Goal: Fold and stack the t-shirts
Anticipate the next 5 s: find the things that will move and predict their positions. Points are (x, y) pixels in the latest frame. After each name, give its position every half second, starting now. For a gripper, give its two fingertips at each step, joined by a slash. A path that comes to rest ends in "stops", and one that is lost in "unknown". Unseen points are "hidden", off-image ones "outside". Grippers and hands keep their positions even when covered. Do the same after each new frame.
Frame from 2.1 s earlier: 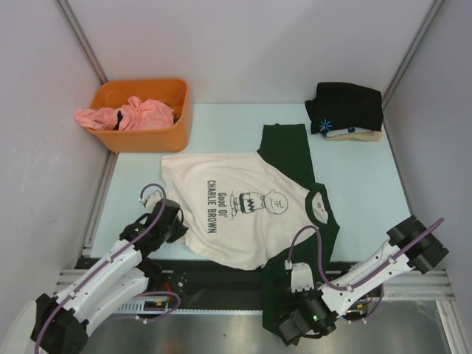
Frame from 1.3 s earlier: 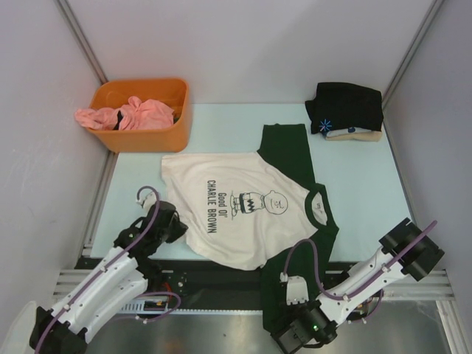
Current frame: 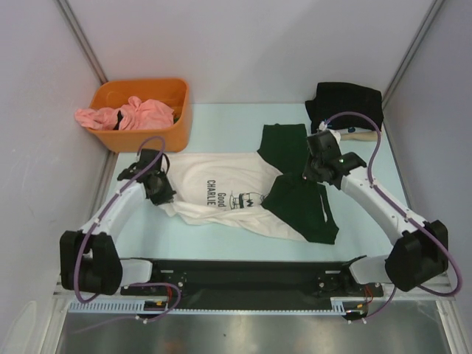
robot's left gripper: (170, 201)/(170, 201) (175, 191)/(175, 191) (167, 193)/(185, 185) (162, 217)/(174, 204) (165, 222)/(175, 211) (174, 204)/(174, 204) (152, 196)/(152, 196) (146, 227)/(159, 206) (162, 206)/(177, 192) (164, 182)/(179, 172) (157, 185)/(175, 178)
robot's right gripper: (309, 175)/(309, 175) (302, 150)/(302, 150) (303, 159)/(328, 166) (307, 210)/(328, 224) (312, 209)/(332, 224) (316, 212)/(324, 218) (337, 203)/(337, 203) (326, 207)/(341, 224) (305, 180)/(325, 192) (303, 149)/(323, 158) (287, 124)/(305, 129)

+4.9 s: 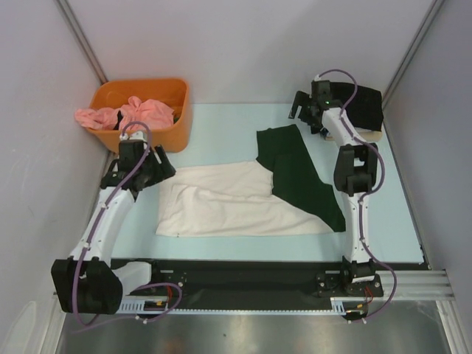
cream t-shirt with green sleeves: (253, 194) (253, 194) (253, 194) (253, 192) (253, 196) (253, 200) (251, 204) (250, 206) (250, 206) (244, 203) (242, 191)
robot's left gripper: (156, 178)/(174, 171) (154, 189)/(169, 180) (155, 176)/(165, 167) (160, 176)/(169, 169) (167, 173)/(167, 173) (162, 183)/(162, 183) (160, 181)/(160, 181) (145, 193)/(161, 176) (156, 191)/(176, 177) (180, 190)/(185, 188) (188, 206)/(188, 206)
robot's right gripper: (290, 117)/(308, 123) (290, 129)/(293, 130) (290, 133)/(290, 133) (293, 122)/(293, 122) (302, 136)/(302, 136) (317, 162)/(317, 162) (327, 188)/(327, 188) (334, 195)/(342, 208) (321, 203)/(335, 223) (315, 206)/(316, 207) (288, 140)/(288, 140)

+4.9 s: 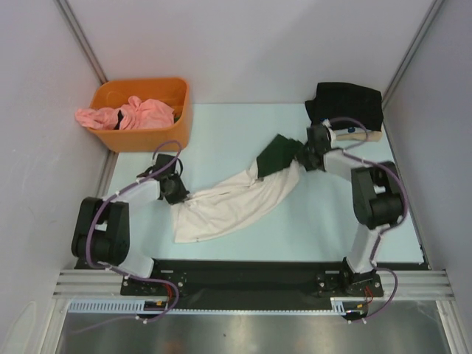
cream t-shirt with green sleeves: (240, 194) (247, 182) (259, 184) (259, 184) (259, 184) (259, 184) (258, 184) (257, 184) (248, 177) (246, 175) (246, 175)
robot's left gripper: (186, 199)/(186, 199) (221, 224)/(221, 224) (236, 238)/(258, 232) (206, 200)/(226, 194) (230, 145)/(244, 139) (224, 149)/(238, 143) (218, 146)/(232, 140) (233, 142)/(233, 142) (215, 108)/(223, 105) (188, 106)/(211, 98) (173, 208)/(196, 200)
robot's right gripper: (297, 158)/(297, 158) (261, 120)/(261, 120) (261, 106)/(278, 109) (274, 122)/(296, 125) (276, 202)/(296, 203) (291, 214)/(313, 215) (292, 217)/(314, 219) (294, 218)/(316, 221) (294, 220)/(316, 222) (279, 241)/(302, 243) (261, 242)/(277, 244)

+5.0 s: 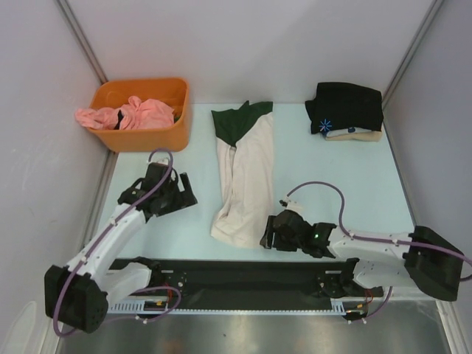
robot's left gripper: (173, 209)/(196, 201) (179, 216)/(200, 209) (194, 228)/(213, 225) (214, 226)/(226, 225) (209, 206)/(210, 206) (181, 234)/(205, 228) (185, 228)/(202, 220) (198, 224)/(201, 223) (198, 220)/(199, 219) (196, 207)/(197, 206) (197, 211)/(198, 211)
robot's right gripper: (261, 242)/(276, 243) (271, 234)/(271, 234) (278, 247)/(303, 249) (268, 241)/(293, 242) (276, 239)/(300, 241) (266, 243)/(290, 244) (203, 228)/(225, 223) (210, 229)/(223, 226) (227, 227)/(227, 227) (254, 204)/(254, 204) (220, 241)/(241, 229)

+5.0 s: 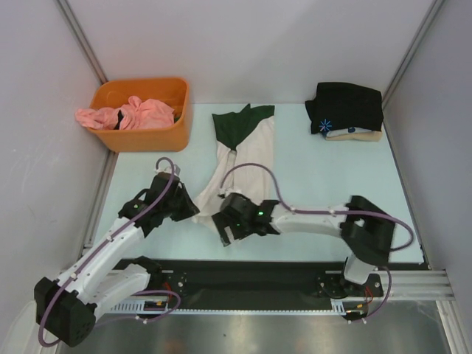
cream t-shirt with green sleeves: (241, 173) (241, 173) (241, 173) (243, 175) (249, 185) (249, 185) (249, 185) (248, 188) (247, 194) (247, 182) (247, 172)
robot's left gripper: (197, 211)/(197, 211) (196, 212)/(196, 212) (196, 213)/(197, 212) (204, 205)/(204, 205) (231, 230)/(254, 245) (216, 245)/(230, 248) (233, 248)/(247, 248) (238, 251)/(238, 251) (225, 259)/(225, 259) (222, 221)/(222, 221) (225, 184)/(225, 184)
robot's right gripper: (223, 239)/(245, 228) (251, 242)/(267, 242) (240, 235)/(241, 235) (258, 235)/(258, 235) (273, 254)/(295, 249) (277, 255)/(294, 256) (271, 251)/(281, 252) (276, 257)/(276, 257) (271, 264)/(271, 264) (273, 216)/(273, 216) (273, 185)/(273, 185)

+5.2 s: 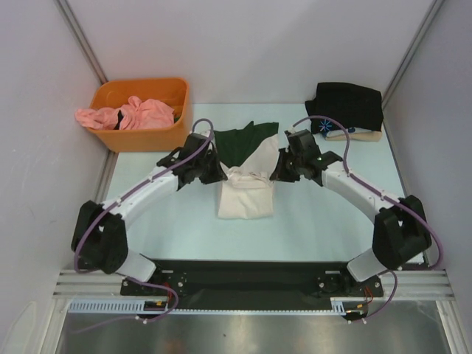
cream t-shirt with green sleeves: (246, 170) (247, 169) (247, 169) (247, 169) (247, 171) (247, 186) (249, 204) (250, 193) (251, 189) (253, 184) (253, 184)
robot's left gripper: (226, 178)/(226, 178) (217, 166)/(231, 162) (199, 183)/(220, 177) (208, 209)/(227, 203) (226, 209)/(230, 208) (225, 221)/(225, 221) (213, 222)/(213, 222) (220, 183)/(220, 183) (228, 163)/(228, 163) (206, 159)/(224, 151) (206, 192)/(221, 186)
robot's right gripper: (273, 178)/(273, 178) (265, 163)/(279, 165) (270, 192)/(289, 194) (264, 209)/(279, 212) (266, 208)/(268, 208) (267, 223)/(267, 223) (272, 223)/(272, 223) (278, 192)/(278, 192) (279, 173)/(279, 173) (292, 160)/(311, 167) (275, 200)/(292, 204)

